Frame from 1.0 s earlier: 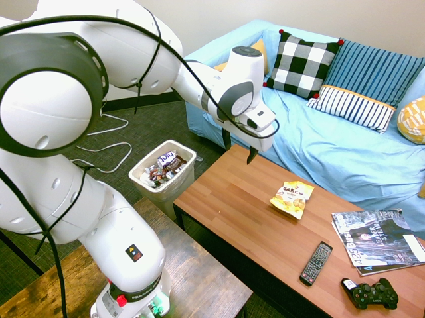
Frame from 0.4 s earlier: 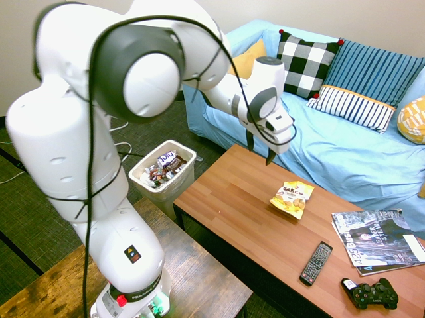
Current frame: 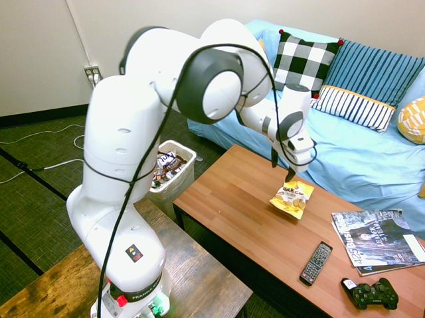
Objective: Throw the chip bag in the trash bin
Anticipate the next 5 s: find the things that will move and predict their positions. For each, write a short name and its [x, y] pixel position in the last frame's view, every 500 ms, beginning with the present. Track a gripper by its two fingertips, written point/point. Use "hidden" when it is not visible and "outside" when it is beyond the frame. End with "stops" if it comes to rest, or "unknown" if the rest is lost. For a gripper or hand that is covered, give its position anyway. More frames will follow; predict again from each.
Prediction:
yellow chip bag: [293, 199] [293, 199] [294, 199] [294, 198] [295, 196] [295, 194] [298, 185] [260, 143] [204, 119] [177, 141] [162, 151]
gripper: [290, 183]/[279, 169] [304, 193]/[296, 179] [304, 201]/[297, 187] [303, 201]/[296, 187] [301, 200]/[296, 190] [299, 196]/[297, 193] [300, 186]/[300, 186] [271, 135]/[271, 135] [192, 114]/[192, 114] [168, 153]/[168, 153] [163, 150]/[163, 150]

